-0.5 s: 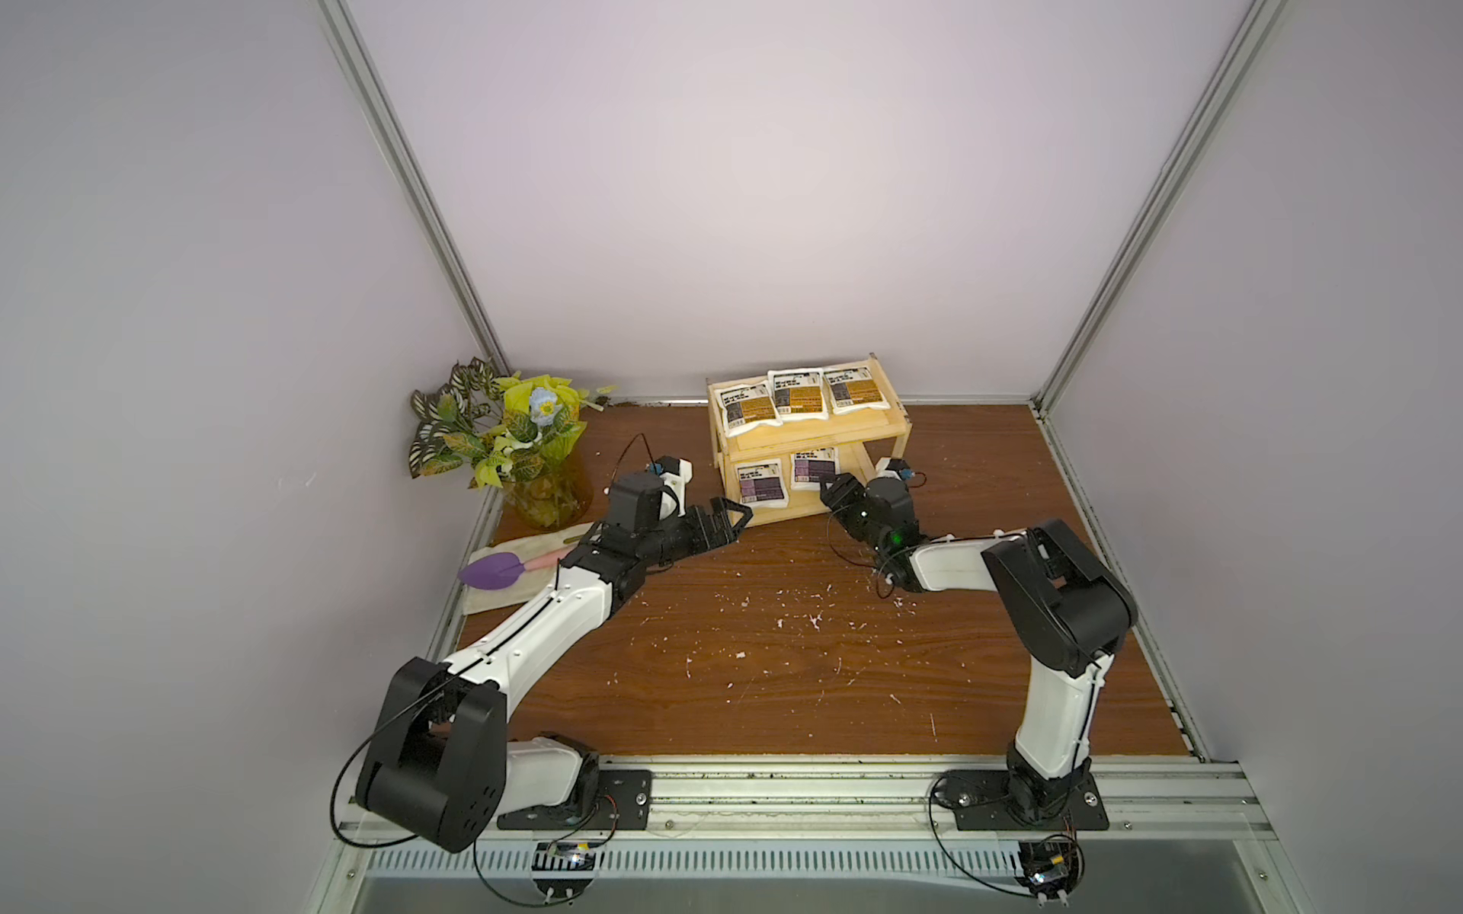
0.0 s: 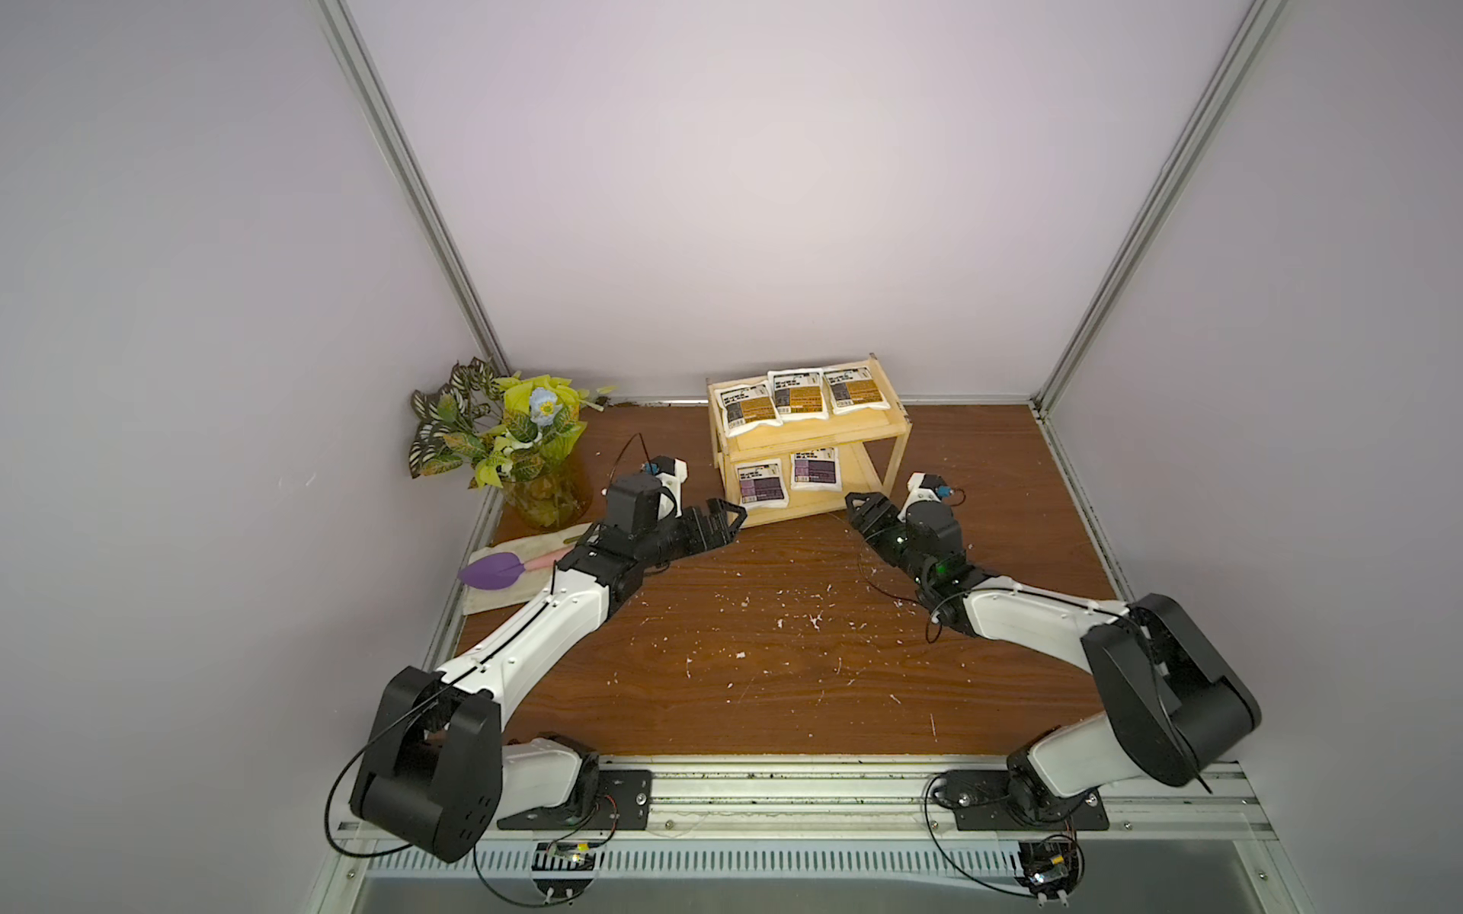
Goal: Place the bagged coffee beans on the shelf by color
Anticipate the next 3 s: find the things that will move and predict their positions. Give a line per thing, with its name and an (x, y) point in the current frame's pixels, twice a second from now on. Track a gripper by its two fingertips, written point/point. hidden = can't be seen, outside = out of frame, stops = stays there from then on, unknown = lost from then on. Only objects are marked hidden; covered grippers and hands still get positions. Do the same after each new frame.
robot's left gripper: (702, 525)/(744, 512) (683, 518)/(729, 509) (608, 480)/(669, 476) (554, 513)/(618, 506) (571, 538)/(629, 536) stops
robot's right gripper: (847, 492)/(865, 511) (900, 503)/(929, 523) (964, 459)/(1018, 483) (988, 499)/(1048, 518) (966, 535)/(1025, 543) (959, 523)/(1016, 526) (956, 522)/(1013, 524)

